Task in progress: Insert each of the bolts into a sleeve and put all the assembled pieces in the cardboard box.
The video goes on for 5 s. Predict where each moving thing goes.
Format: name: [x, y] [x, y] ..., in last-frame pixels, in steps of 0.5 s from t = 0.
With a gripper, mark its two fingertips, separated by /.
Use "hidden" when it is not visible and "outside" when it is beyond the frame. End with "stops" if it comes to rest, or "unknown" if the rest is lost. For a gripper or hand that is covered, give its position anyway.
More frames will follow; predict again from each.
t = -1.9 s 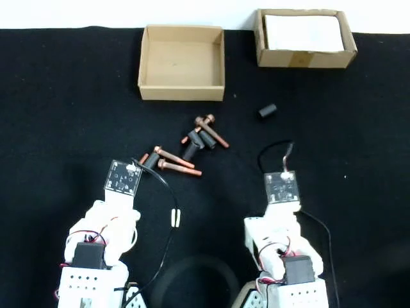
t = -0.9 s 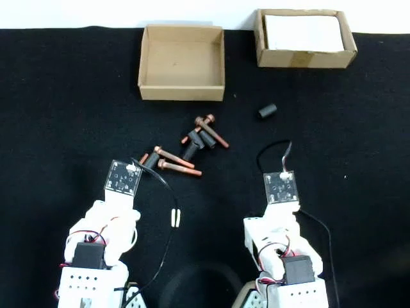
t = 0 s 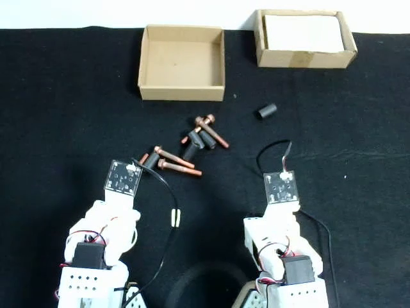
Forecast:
right gripper: [270, 217]/[275, 216] [274, 206]/[278, 205] [277, 194]/[282, 194] [291, 154]/[297, 151] [284, 124]/[290, 117] [273, 122]/[282, 110] [268, 111]/[283, 107] [263, 109]/[279, 111] [264, 113]/[280, 117] [267, 119]/[283, 119] [271, 125]/[286, 122]

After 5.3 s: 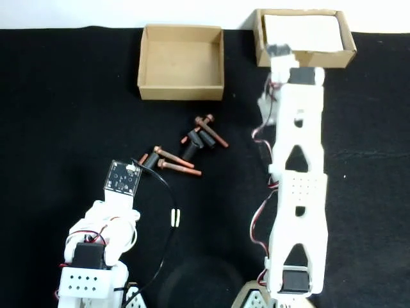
black sleeve: hidden hidden hidden hidden hidden [245, 201] [244, 207] [247, 212] [253, 207] [290, 189] [328, 168]
right gripper: [277, 129]/[291, 126] [273, 110]/[289, 109] [274, 119]/[287, 117] [270, 138]/[281, 135] [253, 173]/[264, 169] [240, 203]/[251, 198] [239, 210]/[250, 205] [242, 214]/[253, 209] [248, 210]/[259, 205] [283, 188]/[297, 188] [319, 164]/[336, 170]

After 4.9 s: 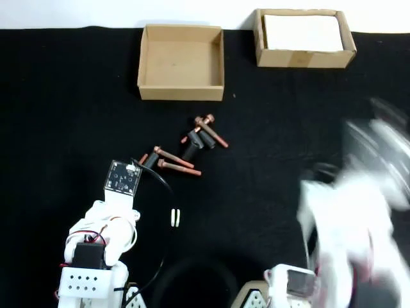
black sleeve: [325, 171] [337, 157] [368, 139] [389, 162] [354, 165] [312, 167] [290, 167] stops
copper bolt: [174, 157] [174, 157] [174, 157] [174, 157] [174, 157] [174, 157] [174, 157] [174, 157] [176, 157] [176, 150] [177, 145]
left gripper: [122, 209]/[126, 209] [122, 209]/[126, 210] [110, 201]/[115, 202] [110, 171]/[116, 172] [129, 156]/[139, 155] [148, 150]/[164, 148] [159, 147]/[182, 140] [157, 149]/[182, 134] [158, 151]/[181, 135] [161, 140]/[183, 136] [161, 138]/[180, 137]
right gripper: [317, 167]/[334, 172] [329, 152]/[345, 160] [357, 132]/[379, 141] [379, 152]/[400, 167] [345, 159]/[363, 168] [304, 165]/[320, 167] [281, 167]/[298, 167] stops

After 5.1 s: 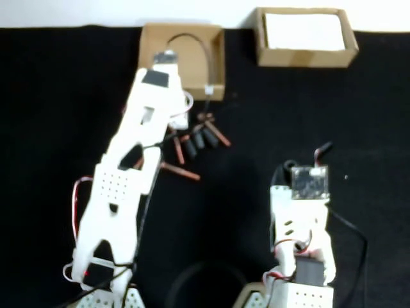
black sleeve: [290, 167] [290, 167] [289, 165] [284, 159] [247, 155] [220, 156] [214, 164] hidden hidden hidden hidden
copper bolt: [177, 144] [177, 145] [173, 143] [177, 116] [185, 88] [182, 106] [195, 121] [213, 131] [220, 137] stops
left gripper: [161, 137]/[180, 137] [166, 141]/[182, 137] [168, 136]/[177, 135] [173, 107]/[183, 108] [180, 82]/[193, 86] [174, 99]/[188, 106] [186, 112]/[202, 119] [206, 122]/[221, 130] [214, 127]/[229, 135] stops
right gripper: [281, 167]/[298, 167] [281, 167]/[298, 167] [281, 165]/[297, 165] [275, 158]/[292, 158] [238, 153]/[254, 152] [211, 156]/[227, 153] [206, 165]/[221, 161] [204, 169]/[218, 164] stops

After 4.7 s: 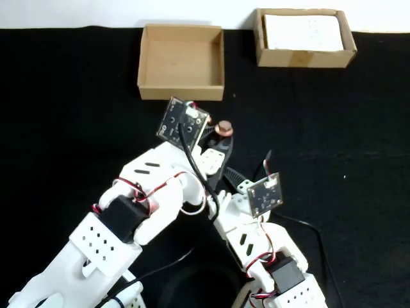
black sleeve: hidden hidden hidden hidden hidden [228, 118] [220, 61] [208, 59] [207, 65] hidden hidden
copper bolt: [222, 137] [219, 137] [215, 141] [215, 148] [223, 148] [228, 113] [220, 57] [208, 56] [206, 62] [207, 68] [207, 70]
left gripper: [217, 128]/[231, 136] [214, 129]/[228, 136] [209, 131]/[224, 139] [193, 130]/[216, 143] [154, 122]/[184, 131] [113, 127]/[142, 132] [83, 146]/[103, 148] [81, 155]/[101, 157] [84, 160]/[103, 161] [74, 166]/[93, 165] [69, 177]/[88, 174]
right gripper: [204, 169]/[218, 164] [204, 168]/[218, 164] [204, 168]/[218, 164] [205, 166]/[220, 162] [214, 156]/[231, 151] [220, 114]/[237, 110] [212, 58]/[227, 55] [200, 56]/[215, 55] [199, 57]/[217, 54] [201, 59]/[221, 54] [200, 91]/[218, 84]

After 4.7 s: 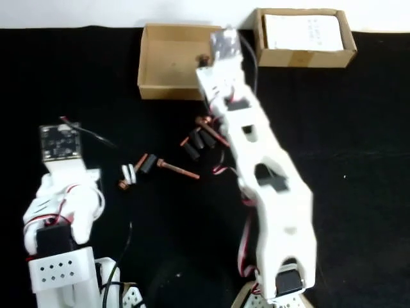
black sleeve: [197, 140] hidden hidden hidden hidden hidden hidden hidden [192, 133] hidden hidden
left gripper: [67, 169]/[86, 167] [70, 182]/[89, 179] [72, 193]/[91, 189] [72, 193]/[91, 189] [72, 193]/[91, 189] [72, 193]/[91, 189] [72, 193]/[91, 189] [84, 185]/[102, 181] [112, 165]/[131, 160] [156, 160]/[172, 155] [172, 164]/[186, 158]
right gripper: [201, 60]/[222, 55] [199, 111]/[215, 104] [196, 152]/[209, 143] [192, 153]/[206, 144] [185, 158]/[198, 147] [186, 157]/[198, 147] [189, 153]/[200, 145] [208, 144]/[218, 138] [249, 126]/[261, 122] [283, 134]/[295, 131] [289, 117]/[302, 114]

